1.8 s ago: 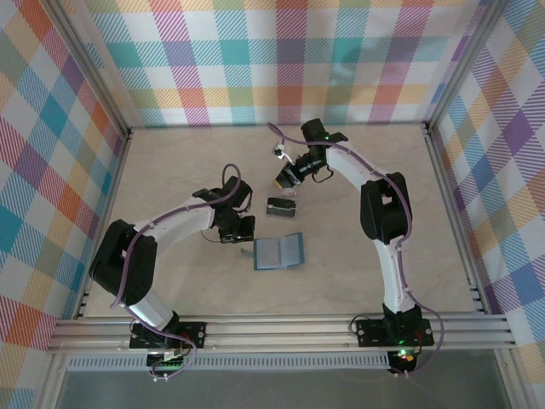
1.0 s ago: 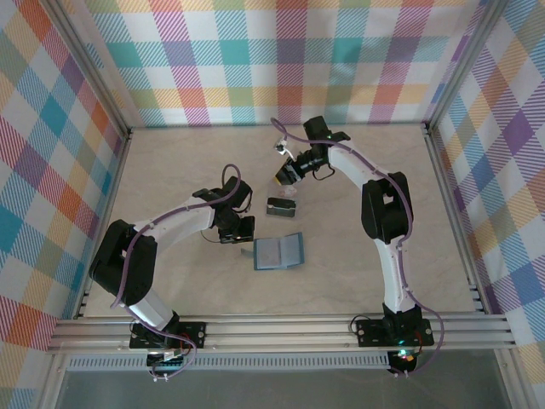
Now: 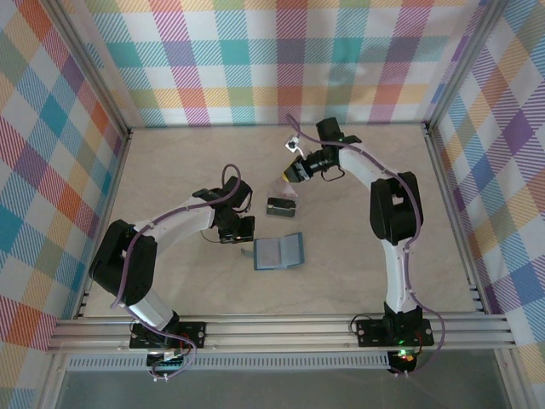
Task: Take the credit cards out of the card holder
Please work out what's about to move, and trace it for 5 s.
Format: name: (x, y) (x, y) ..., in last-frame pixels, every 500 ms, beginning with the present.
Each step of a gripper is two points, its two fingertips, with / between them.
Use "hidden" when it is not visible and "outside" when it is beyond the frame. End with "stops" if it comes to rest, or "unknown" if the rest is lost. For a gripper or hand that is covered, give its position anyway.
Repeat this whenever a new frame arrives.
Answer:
robot's right gripper: (284, 176)/(287, 172) (283, 182)/(283, 181) (283, 179)/(283, 179) (278, 187)/(278, 186) (282, 189)/(282, 189) (281, 179)/(281, 179) (281, 172)/(281, 172) (280, 186)/(281, 183) (286, 178)/(291, 170) (290, 193)/(301, 186) (289, 191)/(302, 184)

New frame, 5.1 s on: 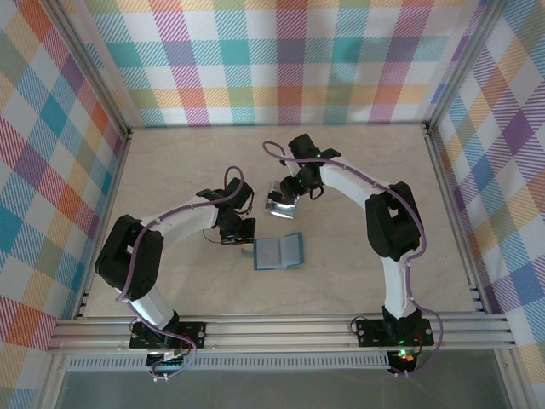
robot's left gripper: (252, 239)/(253, 239) (252, 239)/(253, 239) (253, 237)/(254, 237) (252, 248)/(252, 248) (248, 258)/(248, 258) (249, 248)/(249, 248) (247, 250)/(247, 250) (247, 250)/(247, 250) (247, 250)/(247, 250) (259, 247)/(259, 247) (259, 251)/(260, 251)
robot's right gripper: (290, 191)/(302, 184) (288, 189)/(300, 182) (294, 182)/(306, 178) (280, 226)/(287, 227) (260, 249)/(266, 250) (258, 252)/(262, 252) (259, 252)/(265, 253) (273, 250)/(287, 250) (292, 247)/(308, 245) (298, 242)/(314, 240) (267, 239)/(275, 240)

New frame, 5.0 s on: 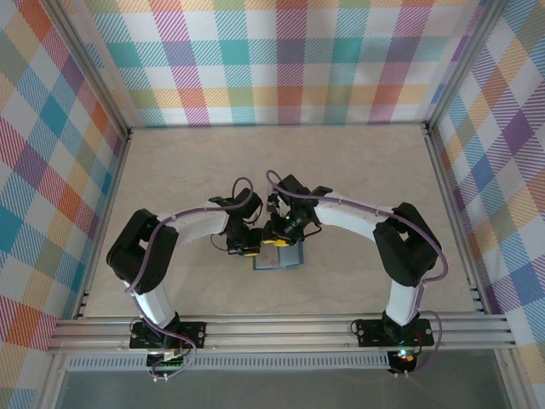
pale pink credit card: (269, 253) (269, 253) (270, 253) (271, 252) (271, 252) (273, 252) (285, 251) (289, 223) (284, 190) (284, 180) (286, 178)
robot's right gripper: (267, 239)/(275, 241) (270, 248)/(278, 249) (272, 245)/(280, 247) (274, 246)/(282, 247) (276, 250)/(282, 251) (277, 251)/(279, 251) (291, 248)/(292, 248) (296, 222)/(296, 222) (286, 182)/(287, 182) (288, 172)/(288, 171) (292, 176)/(292, 175)

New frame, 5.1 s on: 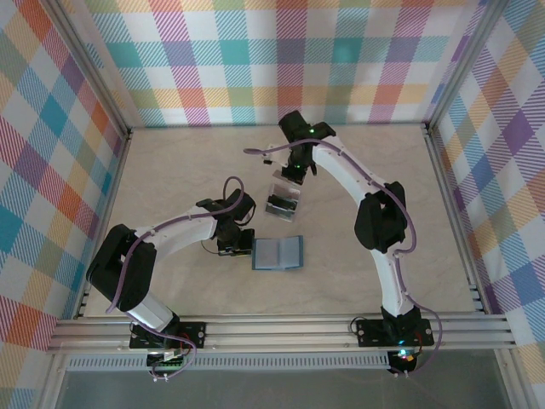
pale pink credit card: (287, 177) (282, 186) (286, 192) (284, 191) (284, 190) (284, 191) (284, 192) (284, 192) (284, 193) (284, 193) hidden
robot's right gripper: (291, 173)/(291, 173) (287, 180)/(287, 180) (290, 189)/(290, 188) (289, 183)/(289, 183) (288, 183)/(288, 183) (288, 186)/(290, 179) (284, 180)/(288, 167) (285, 192)/(290, 176) (288, 188)/(294, 172) (291, 183)/(299, 168) (280, 190)/(290, 185)

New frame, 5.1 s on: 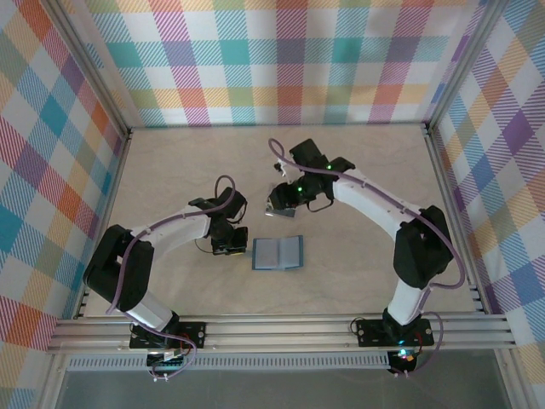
robot's right gripper: (275, 201)/(284, 198) (257, 237)/(264, 237) (259, 252)/(265, 253) (258, 255)/(263, 256) (268, 256)/(277, 256) (277, 255)/(291, 254) (286, 255)/(301, 252) (291, 252)/(306, 249) (270, 247)/(279, 247) (260, 252)/(270, 253) (273, 250)/(288, 249)

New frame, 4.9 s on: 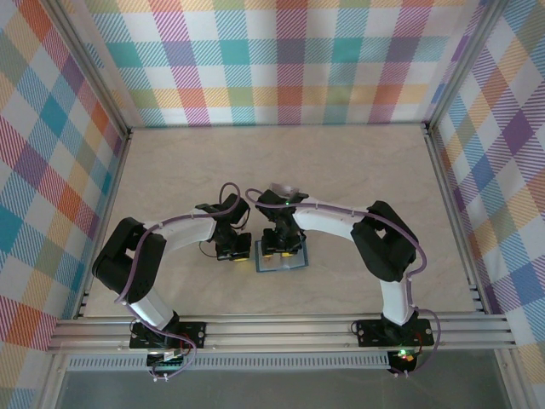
robot's left gripper: (249, 256)/(249, 256) (249, 256)/(249, 256) (249, 255)/(249, 255) (261, 250)/(261, 250) (273, 251)/(273, 251) (272, 255)/(272, 255) stops
robot's right gripper: (270, 251)/(284, 250) (283, 251)/(299, 248) (297, 248)/(310, 245) (281, 241)/(287, 240) (299, 246)/(299, 246) (306, 246)/(306, 246) (307, 247)/(310, 247) (303, 242)/(312, 240) (291, 235)/(293, 235) (279, 245)/(280, 245) (284, 245)/(286, 245)

